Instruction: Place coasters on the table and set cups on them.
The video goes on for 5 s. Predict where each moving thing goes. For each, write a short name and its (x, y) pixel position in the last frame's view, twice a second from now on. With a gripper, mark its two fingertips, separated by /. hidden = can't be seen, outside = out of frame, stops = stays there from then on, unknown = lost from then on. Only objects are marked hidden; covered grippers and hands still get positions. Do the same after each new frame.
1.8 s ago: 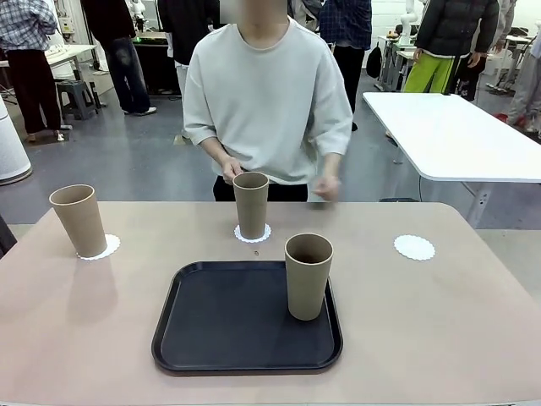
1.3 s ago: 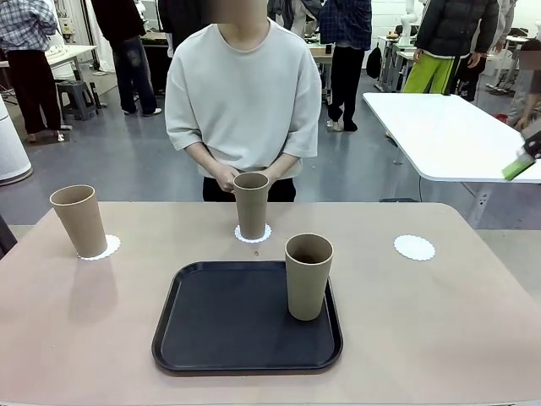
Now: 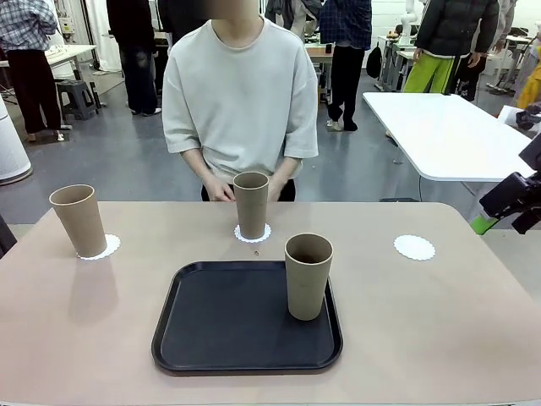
robot's right gripper: (520, 229)/(479, 228) (426, 209)/(406, 227) (374, 217)/(368, 240) (381, 219)/(386, 244) (377, 222)/(391, 251) (393, 234)/(412, 266) (375, 252)/(386, 278) (352, 265)/(363, 292) (350, 264)/(360, 291) (350, 263)/(360, 291) (343, 263)/(354, 292)

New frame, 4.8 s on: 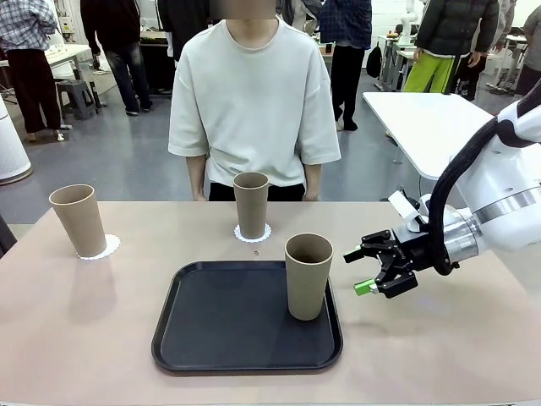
brown paper cup: (308, 276) (307, 275) (306, 275) (305, 274) (302, 273) (302, 271) (301, 271) (299, 270) (298, 266) (305, 240) (320, 203)
robot's right gripper: (347, 260)/(357, 289) (337, 268)/(350, 300) (329, 270)/(346, 305) (319, 265)/(334, 299) (313, 269)/(327, 302) (312, 269)/(324, 300) (303, 271)/(314, 302) (291, 271)/(299, 299) (285, 272)/(292, 297) (295, 250)/(301, 273) (315, 194)/(321, 215)

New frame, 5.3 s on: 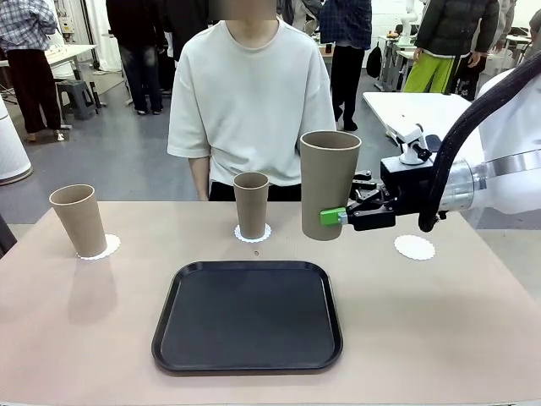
brown paper cup: (327, 184) (352, 165) (401, 148) (434, 146) (454, 146) (452, 159) (449, 179) (442, 201) (433, 211) (429, 212) (428, 213)
robot's right gripper: (316, 195)/(322, 216) (325, 187)/(330, 208) (393, 155)/(397, 170) (431, 158)/(437, 171) (441, 158)/(448, 171) (440, 158)/(448, 172) (434, 187)/(445, 202) (431, 207)/(439, 223) (421, 218)/(430, 233) (418, 217)/(427, 232) (416, 218)/(426, 232)

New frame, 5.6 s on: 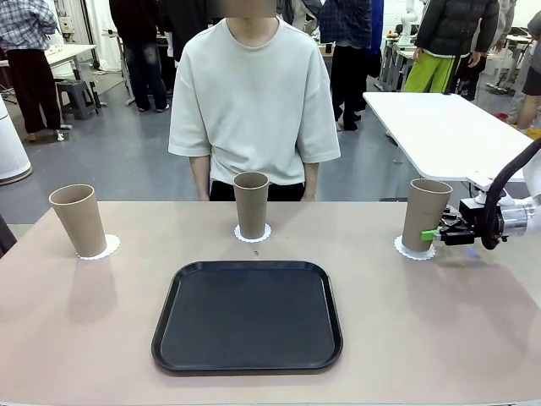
robot's right gripper: (412, 221)/(422, 234) (413, 222)/(422, 235) (413, 222)/(423, 235) (413, 223)/(423, 237) (411, 224)/(421, 239) (410, 224)/(420, 240) (411, 225)/(421, 241) (412, 223)/(423, 240) (413, 223)/(425, 242) (416, 221)/(428, 240) (424, 220)/(433, 238)

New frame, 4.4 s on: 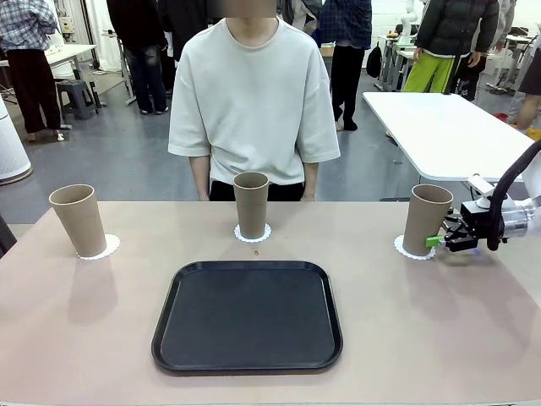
robot's right gripper: (415, 221)/(427, 240) (422, 220)/(432, 238) (434, 217)/(440, 235) (439, 215)/(444, 232) (482, 207)/(485, 226) (518, 197)/(527, 223) (514, 191)/(528, 226) (514, 191)/(530, 227) (513, 191)/(529, 227) (511, 190)/(525, 225) (477, 168)/(452, 196)

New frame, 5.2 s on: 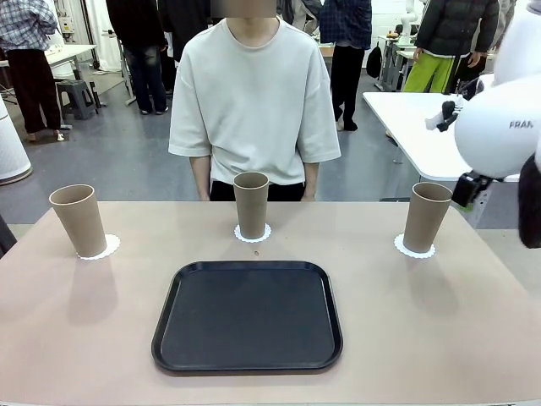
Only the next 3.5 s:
robot's right gripper: (497, 178)/(464, 205) (506, 173)/(479, 198) (510, 193)/(490, 203) outside outside outside outside outside

